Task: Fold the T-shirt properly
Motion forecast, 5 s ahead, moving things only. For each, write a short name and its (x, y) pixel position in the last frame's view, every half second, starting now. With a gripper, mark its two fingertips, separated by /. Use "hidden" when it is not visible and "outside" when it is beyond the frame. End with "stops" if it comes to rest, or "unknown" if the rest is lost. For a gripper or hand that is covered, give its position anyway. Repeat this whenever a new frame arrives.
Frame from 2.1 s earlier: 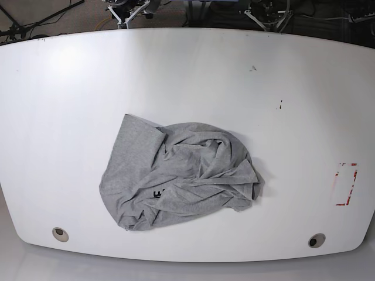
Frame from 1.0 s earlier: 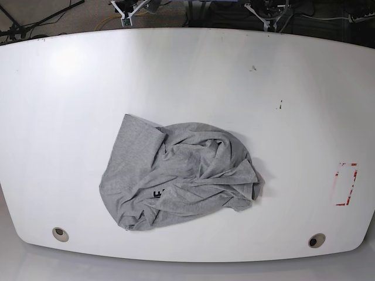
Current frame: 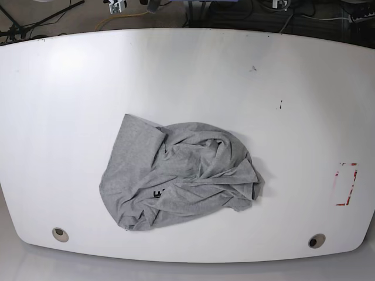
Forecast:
grey T-shirt with black lettering: (175, 173) (175, 173) (175, 173) (175, 173) (175, 173) (175, 173) (175, 173) (179, 165) (194, 149) (207, 133) (207, 136)
robot's left gripper: outside (289, 3)/(276, 1) (302, 32)/(275, 27) (297, 87)/(269, 80) (269, 129)/(243, 120) (241, 135)/(217, 127) (223, 140)/(208, 136) (233, 124)/(231, 124) (268, 113)/(267, 113) (276, 106)/(275, 106) (276, 106)/(275, 106)
robot's right gripper: (143, 3)/(125, 5) (140, 1)/(120, 6) (143, 14)/(122, 20) (142, 55)/(119, 60) (140, 66)/(117, 70) (140, 68)/(117, 72) (139, 70)/(117, 74) (124, 102)/(102, 105) (131, 141)/(109, 145) (142, 141)/(124, 142) (146, 148)/(138, 148)

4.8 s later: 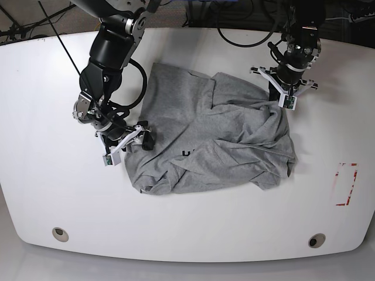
grey T-shirt with black lettering: (207, 133) (205, 139) (203, 150) (207, 201) (195, 219) (193, 199) (200, 157) (194, 138) (186, 128) (184, 125) (184, 125)
robot's left gripper: (276, 106)/(275, 106) (277, 115)/(276, 114) (285, 155)/(283, 155) (295, 217)/(294, 217) (331, 261)/(329, 261) (309, 194)/(307, 193) (308, 133)/(306, 132) (300, 100)/(299, 99) (298, 94)/(287, 87) (331, 134)/(311, 131) (333, 150)/(316, 150)
robot's right gripper: (148, 148)/(131, 148) (137, 149)/(136, 149) (107, 191)/(106, 192) (93, 259)/(92, 259) outside (70, 225)/(69, 225) (89, 141)/(88, 141) (77, 98)/(76, 98) (72, 81)/(72, 81) (76, 81)/(75, 81) (79, 83)/(78, 83)

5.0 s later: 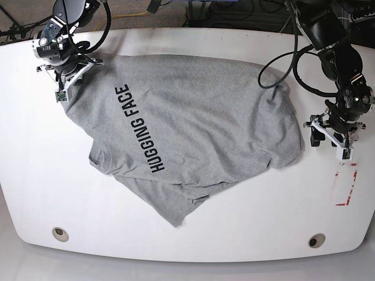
grey T-shirt with black lettering: (184, 125) (184, 125) (183, 125) (183, 125) (184, 125) (185, 124) (190, 122) (192, 122) (195, 121) stops
robot's left gripper: (334, 151)/(316, 151) (319, 147)/(304, 146) (301, 148)/(285, 146) (292, 147)/(291, 147) (309, 150)/(308, 150) (319, 139)/(318, 138) (329, 128)/(328, 128) (331, 124)/(330, 124) (330, 123)/(329, 122) (330, 125)/(329, 125) (330, 158)/(329, 158)
robot's right gripper: (79, 83)/(78, 83) (80, 83)/(79, 83) (80, 83)/(79, 83) (88, 85)/(73, 85) (86, 105)/(64, 104) (88, 146)/(70, 145) (110, 181)/(93, 180) (125, 183)/(109, 182) (140, 179)/(127, 180) (140, 173)/(139, 173) (124, 190)/(123, 190)

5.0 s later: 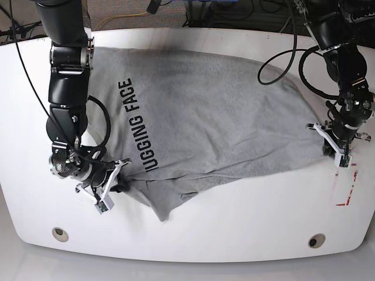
grey T-shirt with black lettering: (195, 121) (180, 178) (203, 236) (192, 198) (188, 148) (186, 129) (186, 124) stops
robot's left gripper: (330, 158)/(329, 158) (345, 214)/(344, 214) (372, 260)/(371, 260) (345, 195)/(344, 195) (330, 127)/(329, 126) (327, 113)/(326, 112) (331, 103)/(314, 95) (312, 114)/(295, 105) (307, 101)/(295, 95) (308, 100)/(296, 94) (308, 94)/(296, 87)
robot's right gripper: (124, 190)/(123, 190) (82, 248)/(81, 248) outside (61, 196)/(60, 197) (78, 115)/(76, 116) (86, 86)/(80, 88) (86, 71)/(65, 73) (82, 73)/(60, 74) (72, 80)/(52, 80) (61, 83)/(40, 83) (79, 65)/(60, 63)

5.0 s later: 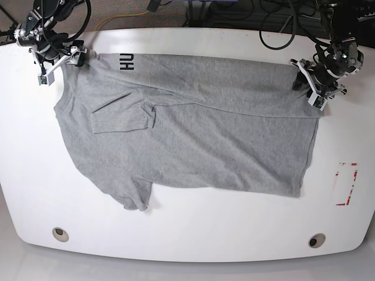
grey T-shirt with black lettering: (186, 124) (197, 110) (213, 100) (213, 100) (213, 100) (213, 99) (214, 99) (214, 99) (214, 99) (214, 102) (213, 105)
robot's left gripper: (308, 94)/(296, 87) (320, 74)/(308, 68) (334, 73)/(321, 67) (337, 99)/(323, 93) (341, 109)/(327, 103) (347, 124)/(334, 121) (344, 152)/(333, 152) (349, 157)/(330, 161) (335, 162)/(322, 163) (332, 164)/(331, 164) (336, 168)/(335, 168)
robot's right gripper: (79, 65)/(60, 63) (73, 60)/(59, 60) (71, 75)/(56, 76) (96, 129)/(81, 131) (114, 165)/(102, 166) (138, 164)/(127, 165) (140, 164)/(135, 165) (141, 164)/(135, 164) (140, 164)/(136, 165) (132, 173)/(132, 173) (112, 183)/(111, 183)

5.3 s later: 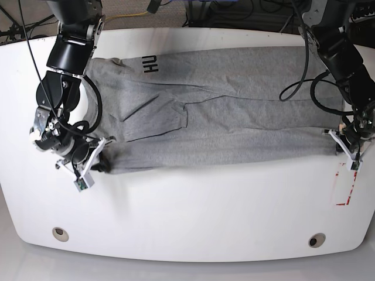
grey T-shirt with black lettering: (213, 107) (213, 95) (214, 90) (213, 88) (211, 92) (204, 97) (191, 101) (193, 101) (191, 101) (183, 102) (179, 102)
robot's left gripper: (342, 153)/(342, 153) (348, 116)/(348, 116) (349, 90)/(341, 88) (353, 104)/(336, 100) (335, 92)/(319, 88) (327, 102)/(311, 97) (344, 110)/(320, 108) (335, 94)/(313, 94) (320, 99)/(318, 99) (300, 109)/(298, 108) (231, 118)/(229, 116)
robot's right gripper: (106, 172)/(106, 172) (98, 134)/(98, 134) (100, 102)/(100, 103) (106, 104)/(85, 111) (116, 114)/(104, 116) (101, 122)/(89, 122) (90, 123)/(78, 123) (93, 123)/(81, 123) (92, 123)/(81, 124) (96, 124)/(84, 124) (96, 124)/(84, 124)

